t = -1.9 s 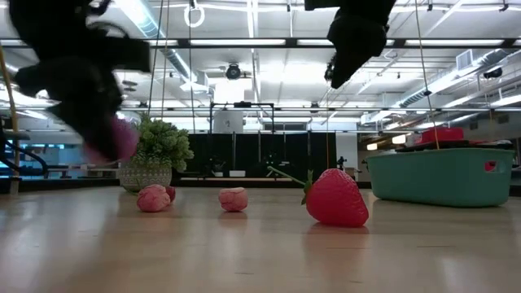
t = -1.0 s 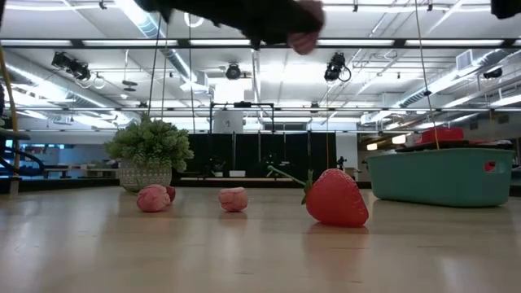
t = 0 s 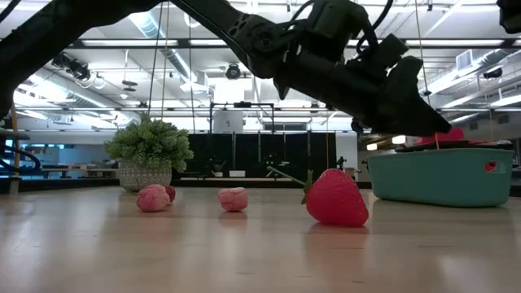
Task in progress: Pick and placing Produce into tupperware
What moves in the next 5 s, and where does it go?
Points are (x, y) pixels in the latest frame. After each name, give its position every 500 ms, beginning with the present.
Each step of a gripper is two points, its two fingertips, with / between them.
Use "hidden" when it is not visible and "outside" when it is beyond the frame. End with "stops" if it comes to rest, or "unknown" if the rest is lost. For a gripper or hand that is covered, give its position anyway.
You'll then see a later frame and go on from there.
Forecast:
large red strawberry: (335, 199) (335, 199) (335, 199) (335, 199) (344, 198) (354, 197) (320, 179) (328, 147) (398, 94) (416, 150) (420, 155)
robot's left gripper: (433, 132)/(447, 128) (377, 57)/(382, 49) (233, 2)/outside (199, 57)/(195, 51) (199, 60)/(196, 57) stops
robot's right gripper: outside (518, 76)/(514, 91) (423, 43)/(411, 59) (339, 111)/(332, 127) (288, 152)/(281, 167) (285, 190)/(279, 196) (284, 195)/(283, 195) (280, 72)/(280, 72) (367, 86)/(367, 86) (387, 141)/(387, 141) (391, 146)/(392, 147)

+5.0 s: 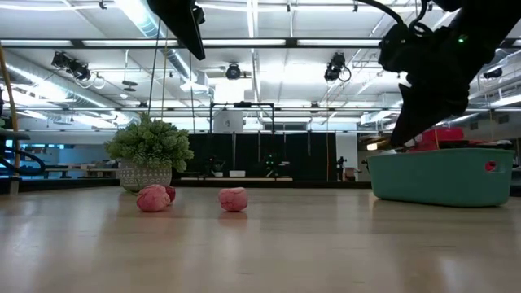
small pink wrinkled produce: (233, 199) (233, 199) (233, 199) (233, 199) (233, 199) (233, 199) (242, 191) (258, 178) (326, 135) (412, 92) (423, 120)
robot's left gripper: (201, 59)/(198, 56) (213, 53)/(211, 49) (203, 68)/(201, 61) (182, 127)/(173, 123) (229, 141)/(219, 135) (235, 195)/(229, 200) (236, 200)/(233, 202) (249, 195)/(249, 195) (337, 93)/(342, 89) (423, 103)/(433, 100) (415, 133)/(425, 132)
robot's right gripper: (391, 146)/(392, 147) (372, 127)/(375, 129) (322, 45)/(324, 51) (326, 55)/(328, 60) (327, 55)/(328, 60) (327, 56)/(328, 60) (327, 56)/(328, 60) (329, 57)/(330, 62) (371, 13)/(371, 22) outside/(393, 7) (391, 1)/(392, 10)

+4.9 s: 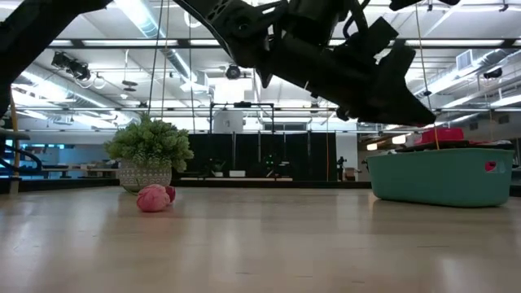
dark red stemmed berry: hidden hidden hidden hidden hidden hidden (169, 194) (169, 194) (169, 194) (212, 161) (314, 87)
teal plastic container: (440, 177) (440, 177) (427, 177) stops
robot's left gripper: (421, 122)/(432, 121) (390, 149)/(400, 149) (377, 119)/(385, 118) (251, 82)/(250, 75) (182, 75)/(179, 74) (137, 175)/(130, 177) (127, 191)/(120, 194) (145, 191)/(139, 195) (140, 202)/(136, 205) (172, 188)/(172, 189) (305, 91)/(305, 90)
robot's right gripper: (392, 0)/(392, 9) (391, 1)/(392, 10) (391, 1)/(392, 10) outside/(399, 7) outside outside outside outside outside outside outside

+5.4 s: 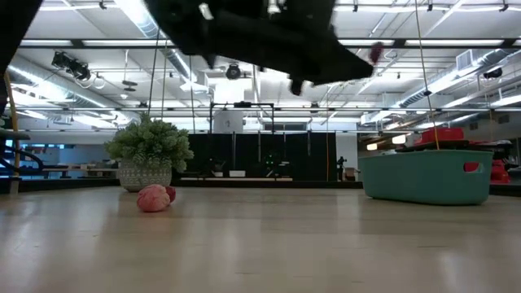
dark red stemmed berry: (376, 52) (427, 112) (419, 126) hidden hidden hidden hidden hidden hidden hidden hidden
dark red stemmed berry: (166, 195) (166, 195) (166, 195) (166, 195) (166, 195) (166, 195) (166, 195) (166, 195) (166, 195) (219, 171) (271, 147)
robot's left gripper: (371, 72)/(371, 72) (419, 128)/(419, 128) (408, 150)/(409, 150) (406, 147)/(412, 146) (349, 86)/(351, 84) (155, 89)/(145, 84) (151, 162)/(136, 166) (151, 167)/(134, 171) (154, 185)/(141, 190) (150, 188)/(143, 191) (244, 155)/(244, 155)

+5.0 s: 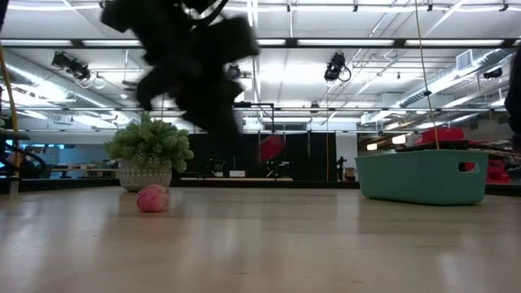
dark red stemmed berry: (271, 147) (346, 30) (401, 89) hidden hidden hidden hidden hidden hidden hidden hidden
robot's left gripper: (244, 155)/(244, 155) (334, 54)/(334, 54) (383, 110)/(383, 110) (383, 145)/(386, 145) (326, 68)/(328, 66) outside outside outside outside outside outside
robot's right gripper: outside outside outside outside (407, 16)/(406, 25) (296, 3)/(287, 32) (220, 83)/(205, 102) (138, 56)/(94, 81) (112, 114)/(50, 134) (0, 77)/outside outside

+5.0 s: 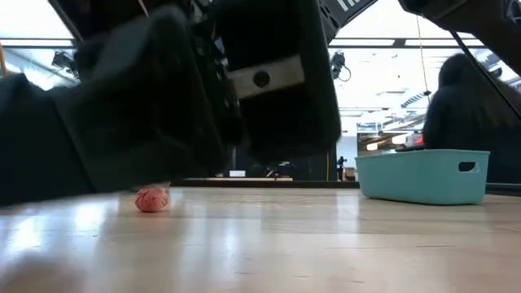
small red produce: hidden hidden hidden (130, 139) (294, 141) (369, 144) hidden hidden hidden hidden hidden
robot's left gripper: outside outside outside outside outside outside outside (208, 5)/(208, 3) (163, 78)/(160, 74) (131, 150)/(100, 146) (168, 192)/(140, 194)
robot's right gripper: outside outside outside (176, 101)/(171, 106) (320, 135)/(320, 134) (386, 138)/(387, 136) (407, 172)/(407, 170) (379, 133)/(381, 134) (332, 105)/(337, 107) stops

